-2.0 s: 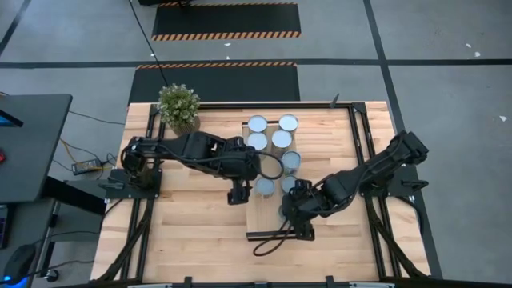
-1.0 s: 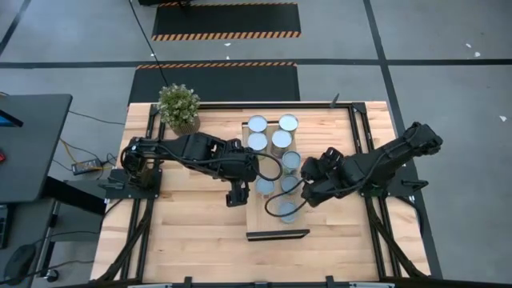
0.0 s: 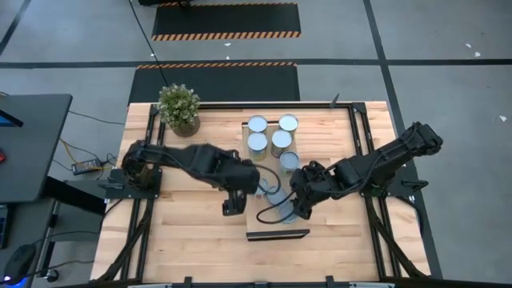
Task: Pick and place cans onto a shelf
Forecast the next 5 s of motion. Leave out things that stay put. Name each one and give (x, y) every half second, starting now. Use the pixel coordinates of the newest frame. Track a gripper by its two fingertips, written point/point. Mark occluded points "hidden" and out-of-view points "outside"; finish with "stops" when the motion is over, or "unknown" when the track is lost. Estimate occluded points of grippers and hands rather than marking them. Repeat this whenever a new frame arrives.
short silver can: (276, 196) (275, 196) (275, 195) (274, 195) (273, 188) (272, 186) (272, 186) (279, 195) (286, 204) (291, 211) hidden
short silver can: (288, 213) (289, 211) (290, 209) (291, 206) (292, 186) (291, 185) hidden hidden hidden (296, 185) (295, 184)
robot's left gripper: (240, 176)/(243, 200) (241, 180)/(243, 203) (240, 178)/(242, 201) (240, 178)/(242, 201) (240, 177)/(242, 201) (240, 174)/(243, 198) (223, 157)/(228, 182) (213, 159)/(219, 184) (214, 159)/(220, 183) (221, 166)/(227, 190) (224, 167)/(230, 191)
robot's right gripper: (290, 200)/(297, 182) (290, 210)/(294, 190) (285, 227)/(286, 204) (294, 216)/(297, 195) (302, 192)/(309, 172) (286, 217)/(287, 194) (274, 211)/(274, 190) (274, 216)/(274, 195) (284, 239)/(280, 218) (300, 239)/(297, 218) (301, 232)/(299, 211)

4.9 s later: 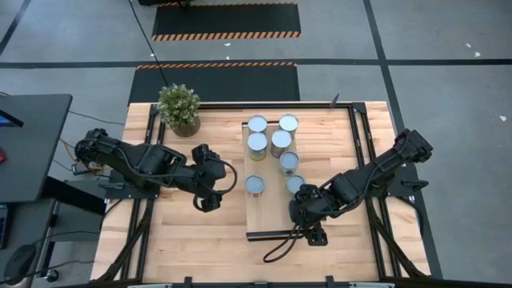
short can with pink label: (254, 186) (254, 186) (254, 186) (254, 186) (254, 186) (256, 184) (264, 179) (266, 178) stops
robot's left gripper: (224, 167)/(230, 191) (224, 167)/(230, 191) (225, 167)/(231, 191) (231, 181)/(234, 206) (239, 190)/(242, 214) (241, 197)/(244, 220) (255, 186)/(260, 208) (253, 180)/(257, 203) (260, 180)/(265, 203) (259, 179)/(263, 202) (258, 183)/(260, 206)
robot's right gripper: (302, 233)/(300, 212) (297, 228)/(295, 207) (291, 226)/(290, 204) (311, 209)/(311, 186) (306, 203)/(307, 182) (300, 201)/(301, 180) (307, 205)/(309, 185) (310, 201)/(313, 181) (304, 200)/(308, 180) (301, 185)/(306, 166) (301, 184)/(305, 165)

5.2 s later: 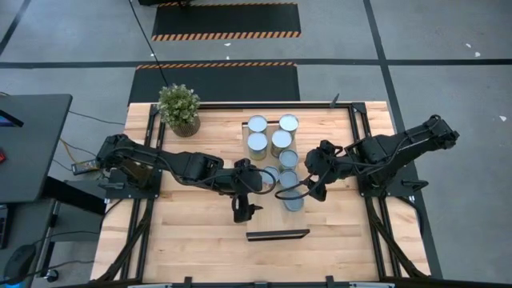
robot's left gripper: (261, 184)/(262, 208) (270, 177)/(274, 200) (270, 177)/(274, 199) (271, 186)/(274, 207) (273, 188)/(276, 210) (264, 192)/(266, 212) (253, 184)/(256, 197) (247, 176)/(249, 184) stops
robot's right gripper: (300, 183)/(305, 164) (297, 183)/(303, 164) (298, 187)/(303, 168) (298, 188)/(303, 168) (301, 189)/(306, 170) (304, 194)/(307, 175) (304, 189)/(307, 173) (306, 152)/(317, 142) (298, 125)/(312, 119) (291, 125)/(303, 119) (290, 124)/(302, 117)

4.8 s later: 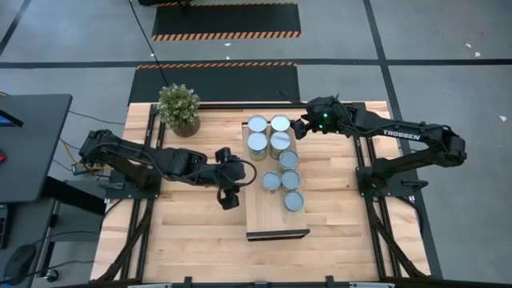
robot's left gripper: (245, 175)/(247, 184) (244, 176)/(246, 185) (244, 174)/(246, 183) (242, 179)/(243, 188) (237, 194)/(238, 202) (226, 187)/(227, 195) (225, 188)/(226, 196) (225, 191)/(226, 199) (216, 196)/(217, 203) (211, 181)/(212, 182) (215, 184)/(215, 184)
robot's right gripper: (289, 123)/(301, 116) (297, 144)/(308, 134) (294, 159)/(305, 148) (299, 170)/(308, 159) (300, 181)/(309, 168) (299, 181)/(308, 168) (305, 199)/(313, 185) (300, 204)/(307, 190) (310, 191)/(317, 176) (312, 185)/(316, 174) (316, 178)/(316, 174)

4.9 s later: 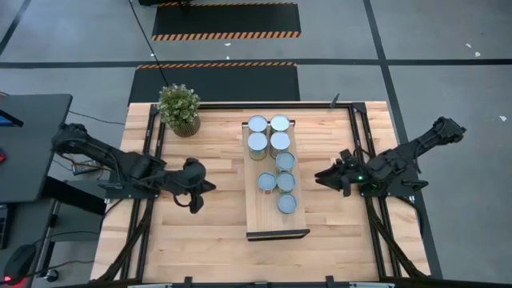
robot's left gripper: (216, 188)/(216, 188) (212, 173)/(212, 173) (205, 160)/(205, 160) (201, 160)/(201, 160) (202, 166)/(202, 166) stops
robot's right gripper: (315, 180)/(315, 175) (323, 167)/(322, 163) (330, 154)/(330, 153) (334, 151)/(334, 151) (323, 162)/(323, 162) stops

